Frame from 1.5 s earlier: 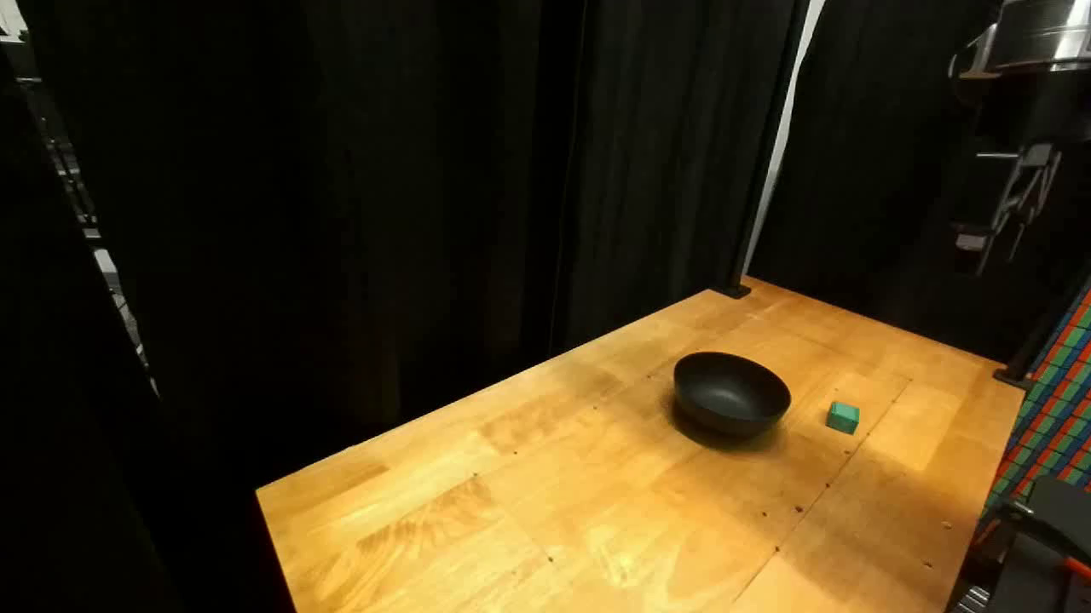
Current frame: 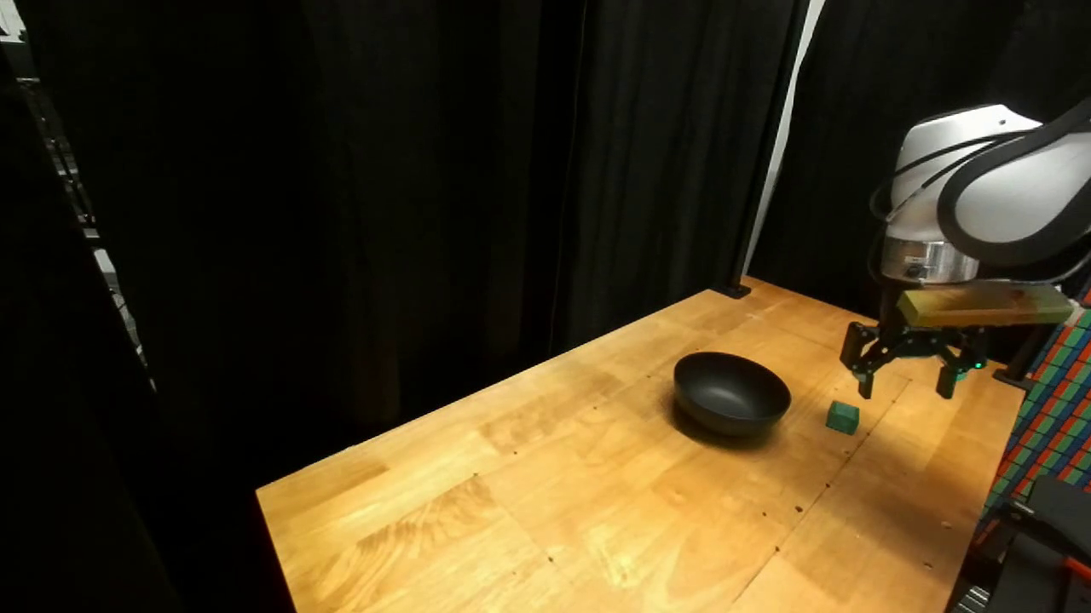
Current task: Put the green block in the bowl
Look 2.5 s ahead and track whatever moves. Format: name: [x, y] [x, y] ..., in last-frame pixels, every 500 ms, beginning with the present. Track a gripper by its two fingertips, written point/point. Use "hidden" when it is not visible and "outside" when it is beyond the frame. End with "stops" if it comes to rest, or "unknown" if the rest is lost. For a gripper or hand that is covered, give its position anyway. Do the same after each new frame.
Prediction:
green block: [842, 417] [842, 417] [842, 417] [837, 394] [813, 357] [796, 335]
gripper: [941, 396]/[868, 397] [901, 414]/[832, 404] [869, 424]/[822, 415] [849, 415]/[820, 407] [833, 348]/[805, 338] [802, 355]/[758, 338]

